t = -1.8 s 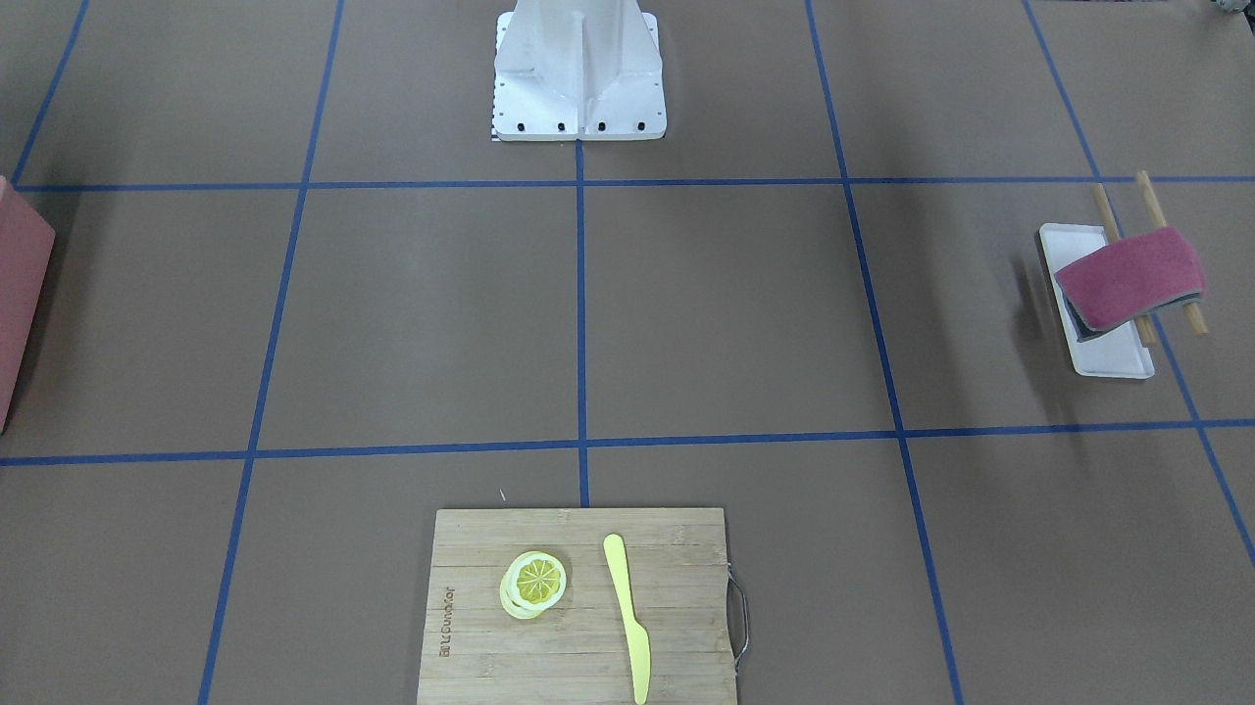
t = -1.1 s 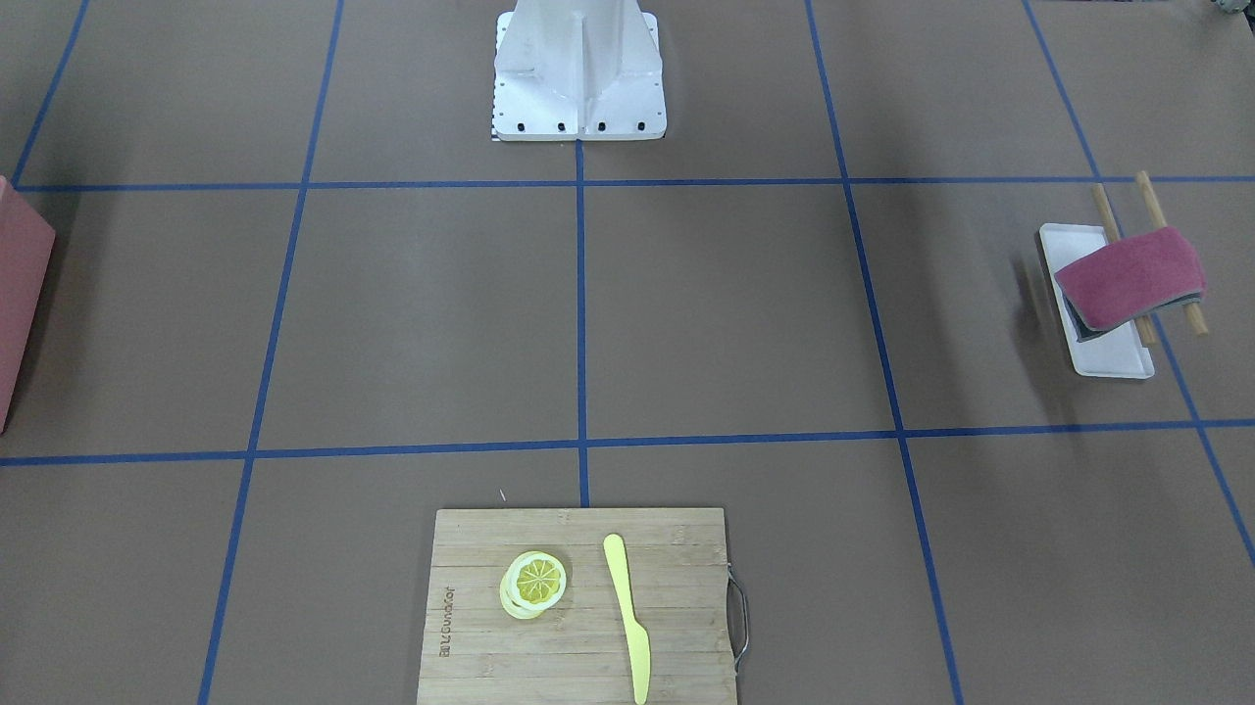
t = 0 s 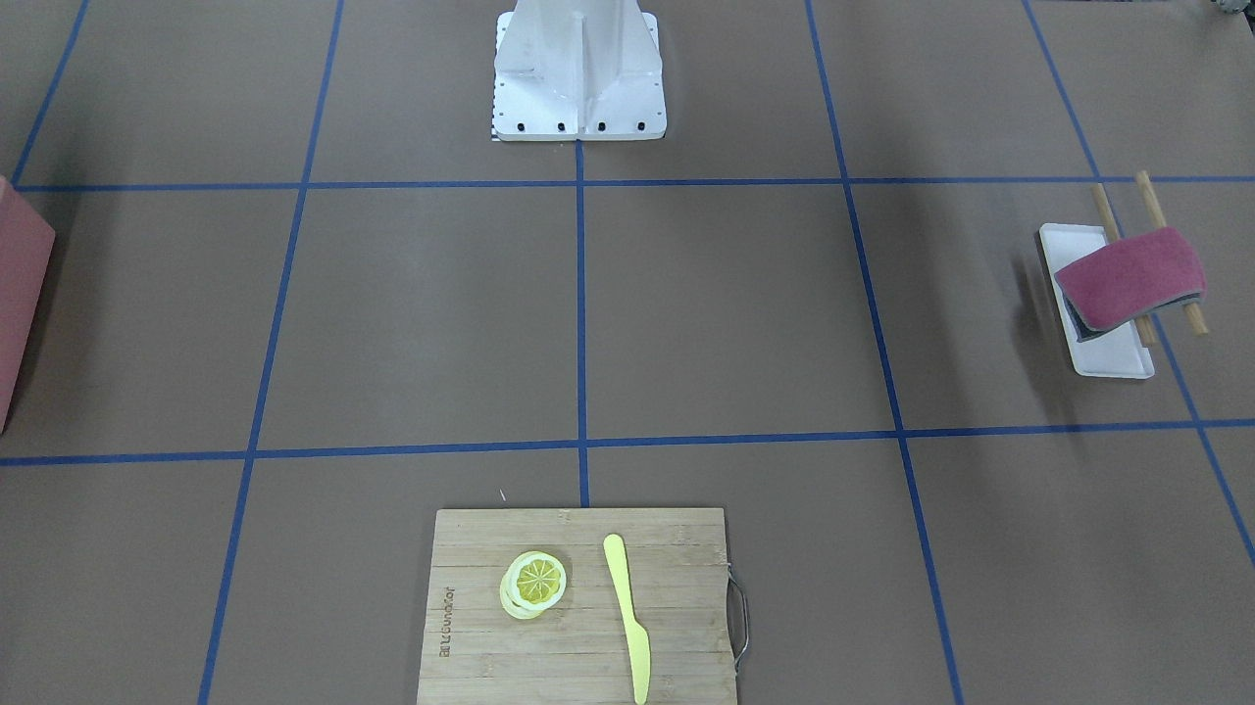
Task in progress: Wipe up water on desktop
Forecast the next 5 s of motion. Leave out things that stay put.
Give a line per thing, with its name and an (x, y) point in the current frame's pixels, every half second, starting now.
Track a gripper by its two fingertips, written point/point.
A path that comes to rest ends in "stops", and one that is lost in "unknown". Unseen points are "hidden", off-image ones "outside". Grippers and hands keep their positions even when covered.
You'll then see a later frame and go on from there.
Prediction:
pink cloth: (1129, 280) (1129, 280) (1129, 280) (1129, 280) (1129, 280) (1128, 282) (1132, 287) (1141, 293) (1176, 313) (1191, 330) (1192, 343)
robot's left gripper: outside outside outside/(1203, 262) (1229, 277)/(1177, 265) (1210, 280)/(1172, 271) (1188, 280)/(1183, 279) (1186, 282)/(1183, 281) (1194, 283)/(1192, 283) (1239, 294)/(1237, 293) outside outside

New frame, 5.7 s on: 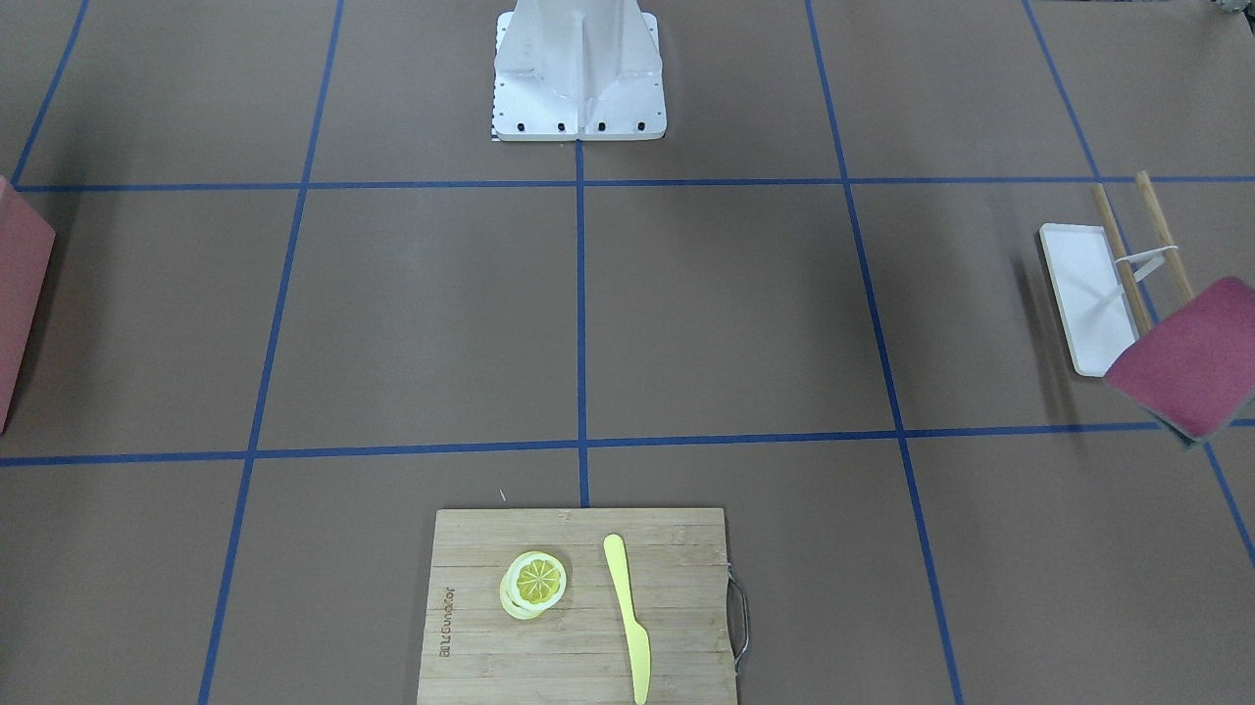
pink cloth: (1194, 360) (987, 390) (805, 406) (691, 386) (643, 336) (606, 285) (577, 234) (574, 231) (573, 232) (562, 249) (535, 277)
robot's left gripper: outside (1091, 371)/(1089, 371) (833, 387)/(831, 387) (714, 373)/(712, 374) (665, 337)/(663, 338) (621, 247)/(619, 247) (596, 209)/(594, 209) (598, 209)/(595, 209) (600, 212)/(597, 211) (673, 249)/(641, 246) (878, 316)/(808, 310)
robot's right gripper: outside outside (292, 278)/(208, 324) (496, 242)/(425, 285) (565, 239)/(495, 274) (569, 252)/(497, 283) (569, 254)/(499, 284) (550, 274)/(524, 285) (541, 277)/(538, 278) (539, 276)/(536, 277) (512, 297)/(510, 298)

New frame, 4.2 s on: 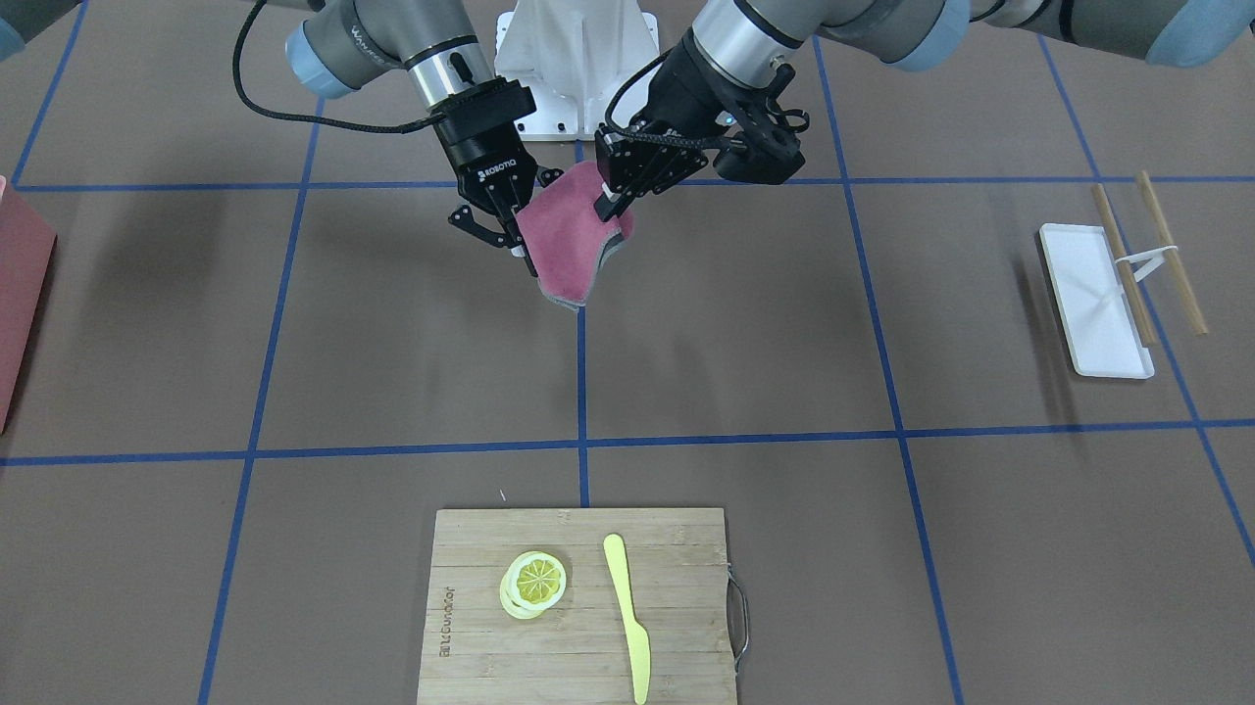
pink cloth: (573, 233) (557, 257) (516, 289) (460, 327) (395, 366) (344, 388) (296, 407) (291, 414) (385, 396) (532, 371) (528, 372)
robot's left gripper: (606, 215)/(603, 215) (730, 273)/(682, 269) (959, 336)/(884, 328) (1242, 368)/(1140, 352) outside outside outside outside outside outside outside
robot's right gripper: (542, 275)/(539, 276) (533, 280)/(531, 281) (497, 308)/(494, 309) (434, 346)/(431, 348) (355, 381)/(352, 382) (267, 392)/(264, 392) (187, 390)/(183, 390) (230, 387)/(227, 387) (366, 364)/(364, 363) (535, 348)/(533, 348) (577, 341)/(574, 341)

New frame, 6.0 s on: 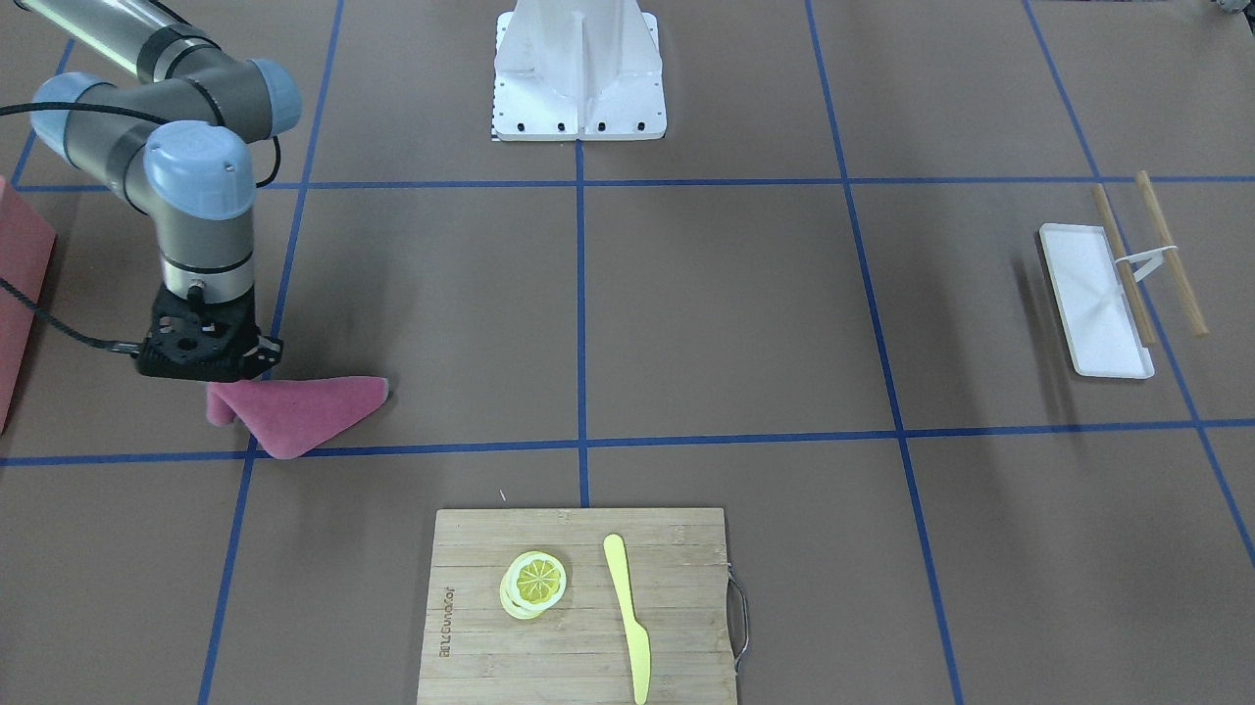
pink cloth: (296, 411) (278, 422) (420, 392) (501, 378) (559, 371) (476, 385) (365, 402) (283, 412) (257, 408) (166, 360) (43, 289)
robot's right gripper: (224, 393)/(221, 393) (193, 401)/(191, 401) (389, 375)/(387, 375) (542, 347)/(540, 346) (553, 353)/(551, 353) (422, 373)/(420, 373) (276, 401)/(274, 401) (188, 410)/(185, 409) (181, 405)/(178, 405) (147, 330)/(144, 330) outside

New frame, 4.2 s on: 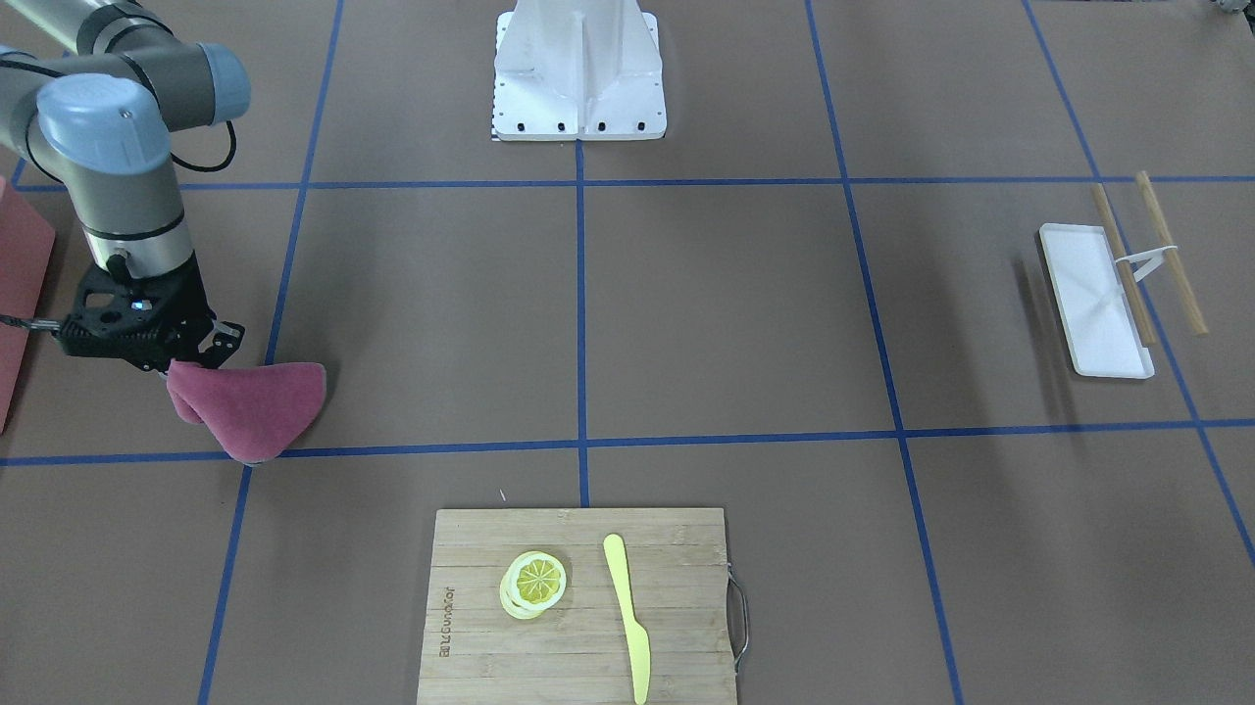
pink cloth: (249, 407) (126, 337) (10, 270) hidden hidden hidden hidden hidden hidden hidden hidden
robot's right gripper: (187, 392)/(185, 392) (93, 287)/(89, 287) outside outside outside outside outside outside outside outside outside

